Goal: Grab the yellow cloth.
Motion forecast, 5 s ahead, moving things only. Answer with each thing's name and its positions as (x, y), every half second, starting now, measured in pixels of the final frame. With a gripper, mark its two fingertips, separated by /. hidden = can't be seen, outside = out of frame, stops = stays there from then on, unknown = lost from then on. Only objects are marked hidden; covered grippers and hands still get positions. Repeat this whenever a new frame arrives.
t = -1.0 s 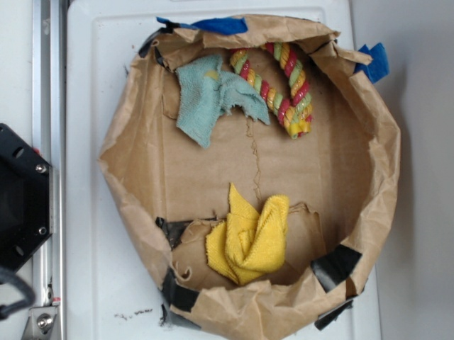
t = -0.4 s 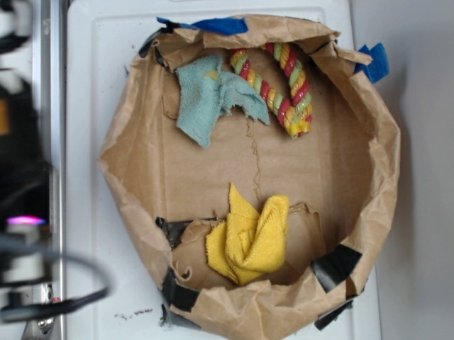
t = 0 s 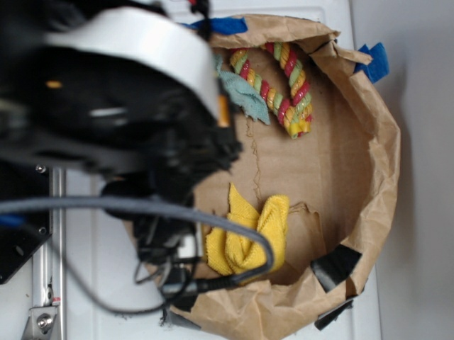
yellow cloth: (249, 239) (249, 239) (249, 239) (249, 239) (249, 239) (257, 246) (262, 250) (261, 248) stops
robot's right gripper: (178, 130)/(188, 228) (220, 168)/(205, 257) (228, 163)/(215, 247) (242, 164)/(231, 234) (264, 182)/(248, 248) (279, 216)/(254, 277) (294, 218)/(270, 274) (290, 223)/(273, 263) (265, 207)/(257, 230) (249, 176)/(245, 195) (267, 195)/(247, 244)

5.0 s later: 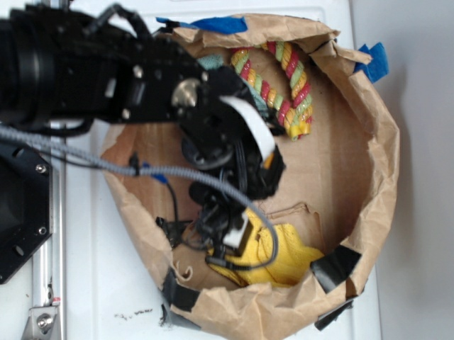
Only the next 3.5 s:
yellow cloth: (259, 249) (259, 255) (260, 259) (259, 263) (254, 263) (247, 252) (227, 193) (210, 159)
robot's right gripper: (267, 195)/(247, 244) (296, 233)/(267, 292) (307, 270)/(267, 321) (298, 273)/(264, 313) (290, 276)/(270, 300) (259, 254)/(250, 274) (236, 186)/(237, 206) (221, 146)/(228, 168)

